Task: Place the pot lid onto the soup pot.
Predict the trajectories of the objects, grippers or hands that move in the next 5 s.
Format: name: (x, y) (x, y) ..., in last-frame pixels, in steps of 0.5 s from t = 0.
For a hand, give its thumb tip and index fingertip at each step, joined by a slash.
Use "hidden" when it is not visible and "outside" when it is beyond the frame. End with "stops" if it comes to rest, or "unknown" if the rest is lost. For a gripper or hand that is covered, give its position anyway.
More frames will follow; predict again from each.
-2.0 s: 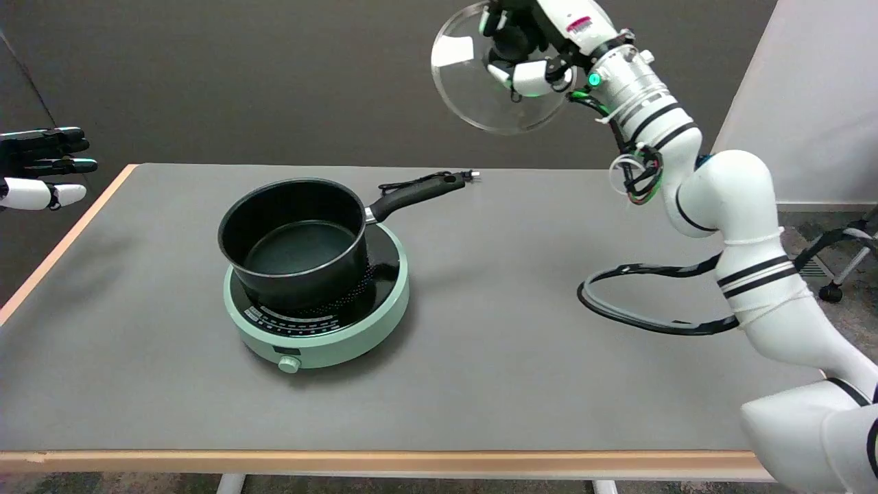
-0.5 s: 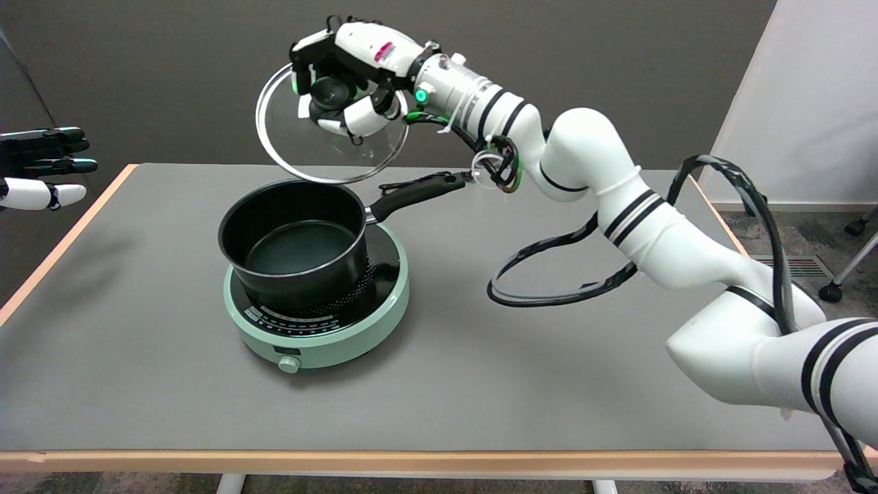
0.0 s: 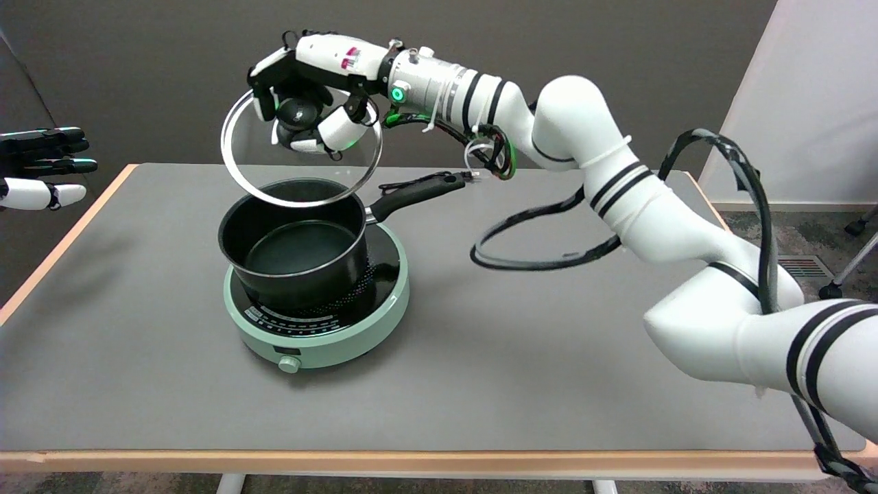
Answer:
glass pot lid with black knob: (302, 143) (291, 167) (289, 193) (282, 202) (276, 204) (276, 211) (277, 218) (279, 222) (283, 221) stops
right robot hand: (294, 145)/(262, 117) (284, 165)/(248, 143) (280, 184)/(245, 165) (271, 192)/(237, 173) (266, 194)/(233, 175) (266, 200)/(233, 182) (265, 206)/(233, 188) (267, 210)/(235, 192) (271, 209)/(240, 191) (275, 209)/(245, 191) (278, 210)/(248, 192)

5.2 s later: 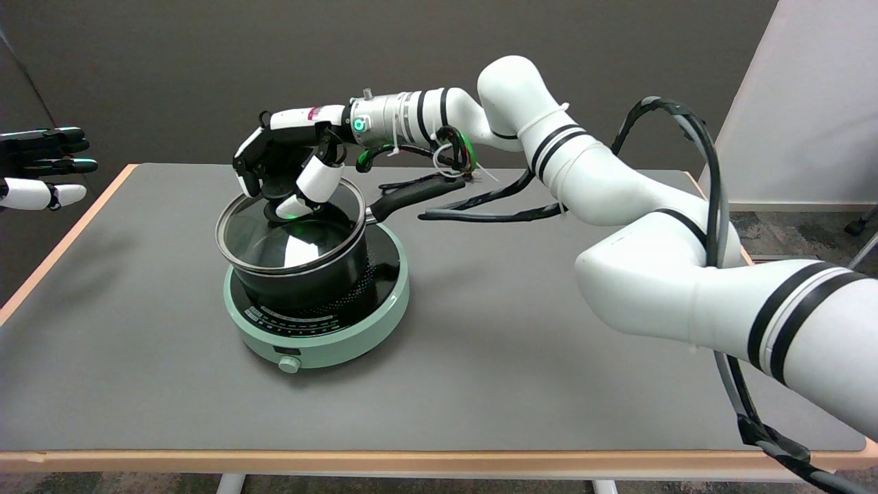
right robot hand: (279, 211)/(248, 193) (281, 211)/(251, 193) (283, 211)/(252, 193) (285, 213)/(252, 194) (286, 214)/(252, 195) (287, 214)/(252, 198) (282, 209)/(250, 196) (278, 202)/(246, 192) (277, 195)/(241, 182) (279, 182)/(242, 168) (289, 162)/(254, 147)

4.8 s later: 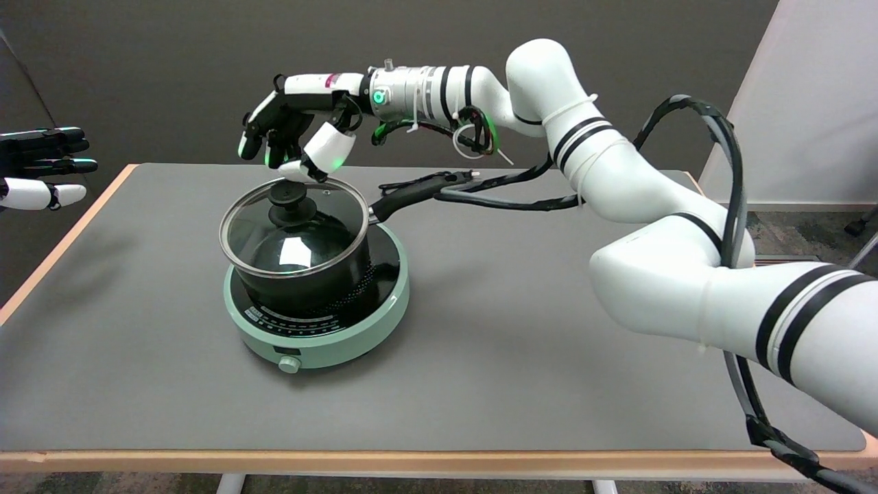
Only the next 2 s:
right robot hand: (280, 170)/(243, 156) (303, 151)/(272, 132) (366, 121)/(344, 94) (453, 96)/(438, 62) (559, 100)/(548, 61)

